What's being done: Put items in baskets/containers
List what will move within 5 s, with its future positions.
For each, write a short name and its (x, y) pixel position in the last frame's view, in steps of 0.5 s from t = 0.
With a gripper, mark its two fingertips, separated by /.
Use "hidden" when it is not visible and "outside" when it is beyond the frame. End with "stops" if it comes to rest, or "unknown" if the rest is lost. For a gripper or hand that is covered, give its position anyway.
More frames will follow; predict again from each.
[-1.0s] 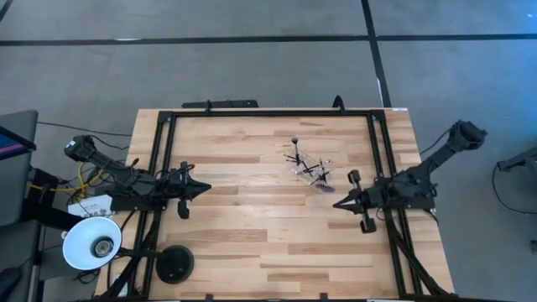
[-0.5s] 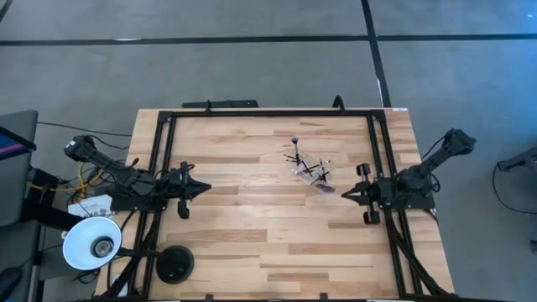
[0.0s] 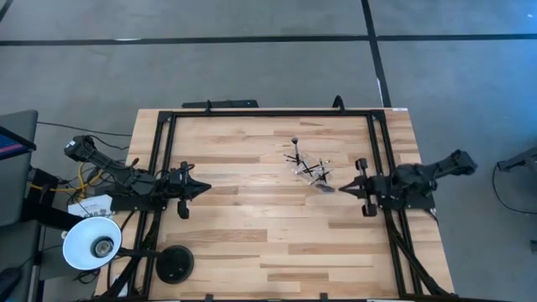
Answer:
robot's right gripper: (340, 191)/(340, 191) (336, 180)/(336, 180) stops

